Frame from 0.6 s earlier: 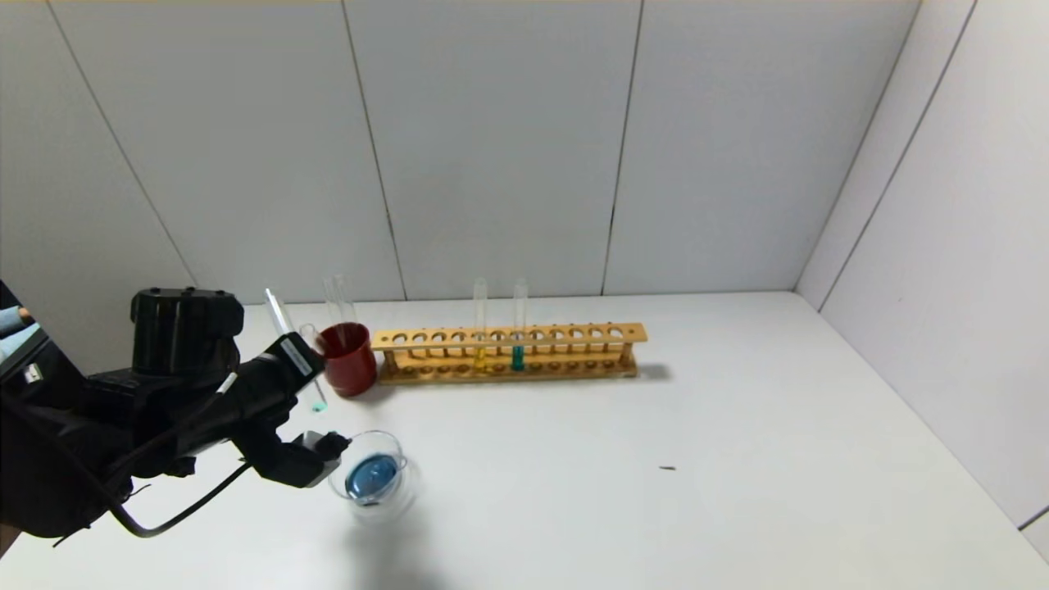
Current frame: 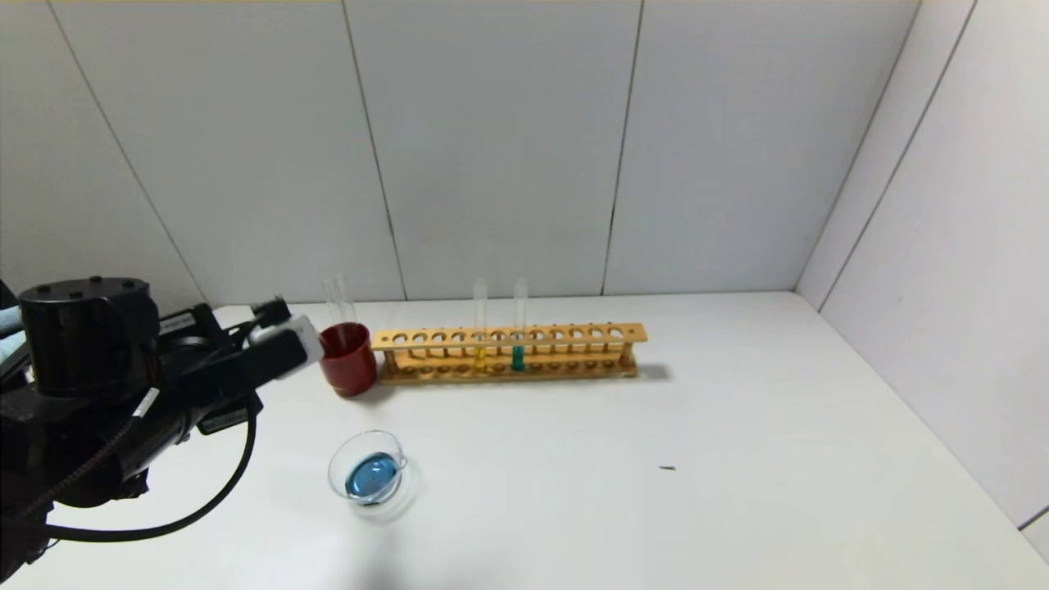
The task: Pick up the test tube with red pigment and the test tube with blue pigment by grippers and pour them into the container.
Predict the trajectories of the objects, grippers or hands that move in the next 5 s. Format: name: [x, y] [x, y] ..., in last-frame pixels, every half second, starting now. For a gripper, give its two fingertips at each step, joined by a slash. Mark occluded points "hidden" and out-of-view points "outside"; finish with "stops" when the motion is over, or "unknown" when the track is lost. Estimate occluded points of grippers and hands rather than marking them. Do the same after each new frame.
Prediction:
clear glass test tube: [249, 333] [263, 319] [276, 305] [289, 293] [301, 305] [313, 318] [321, 328] [321, 332] [321, 337] stops
robot's left gripper: [248, 326]/[255, 339] [246, 275]/[261, 276] [252, 257]/[264, 257] [282, 261]/[292, 261] [298, 277]/[309, 277] [308, 289]/[318, 289] [312, 294]/[322, 294] [314, 296]/[324, 296] [302, 296]/[338, 295] [288, 286]/[348, 285] [263, 235]/[330, 232]

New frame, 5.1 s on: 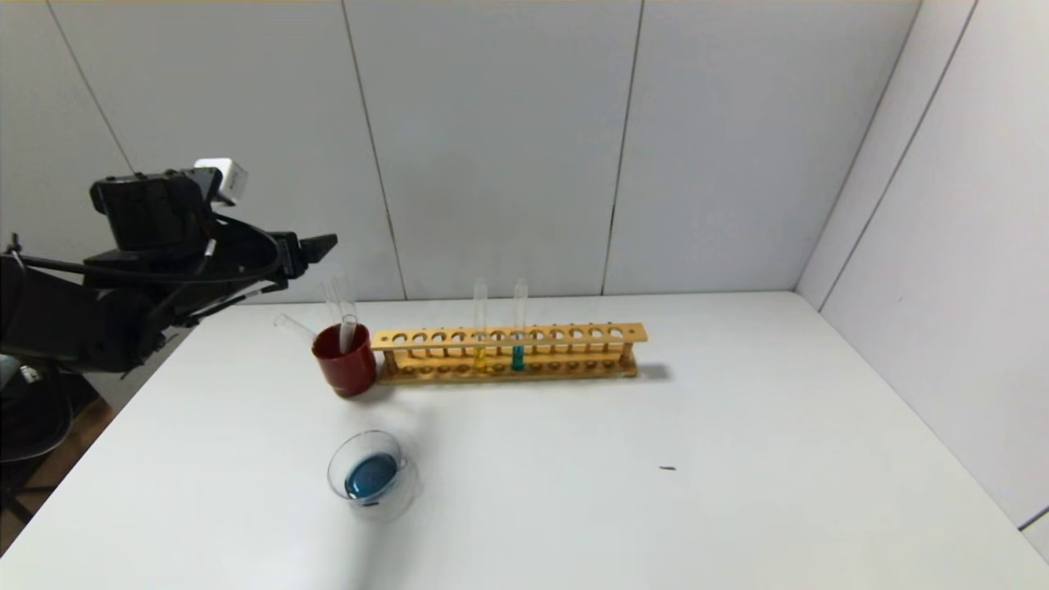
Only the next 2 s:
robot's left gripper: [256, 223]/[324, 221] [43, 121]/[158, 120] outside outside outside

